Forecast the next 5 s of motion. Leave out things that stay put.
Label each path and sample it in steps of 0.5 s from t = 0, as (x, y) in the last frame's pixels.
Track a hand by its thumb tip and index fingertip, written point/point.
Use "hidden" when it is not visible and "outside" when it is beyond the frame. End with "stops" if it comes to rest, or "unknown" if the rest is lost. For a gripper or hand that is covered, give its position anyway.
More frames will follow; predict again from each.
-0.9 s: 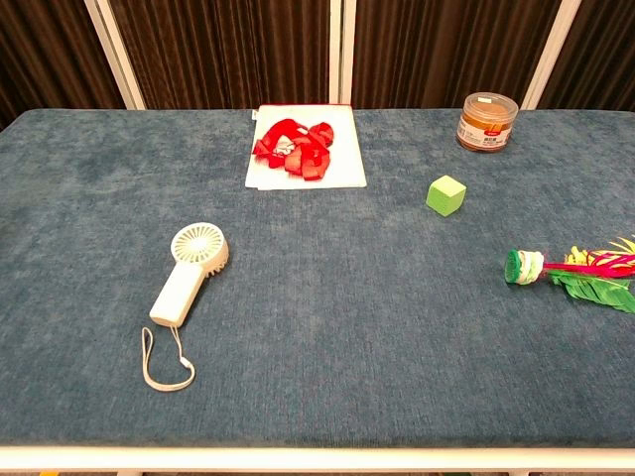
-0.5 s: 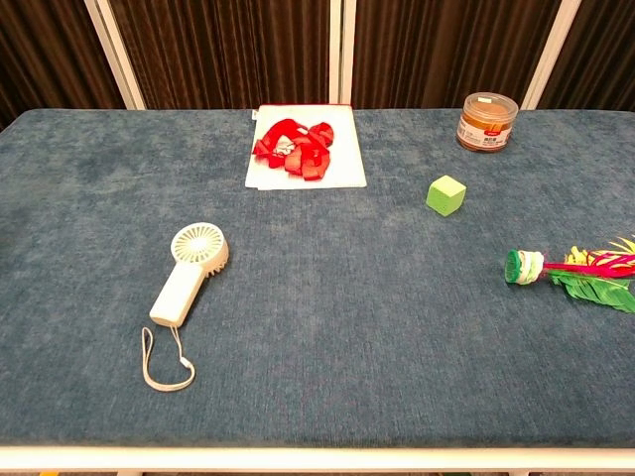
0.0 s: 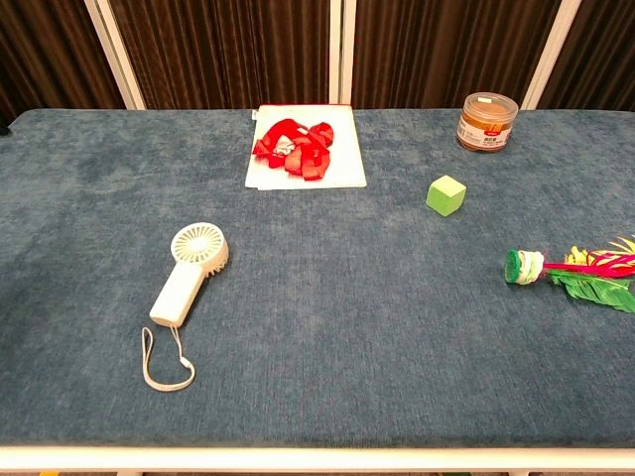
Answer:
robot hand: outside (110, 312)/(166, 260) (122, 307)/(175, 259) (131, 305)/(180, 262) (135, 303)/(184, 261) (136, 309)/(184, 267) (138, 312)/(186, 269) (141, 314)/(189, 271) (115, 288)/(162, 245) outside outside

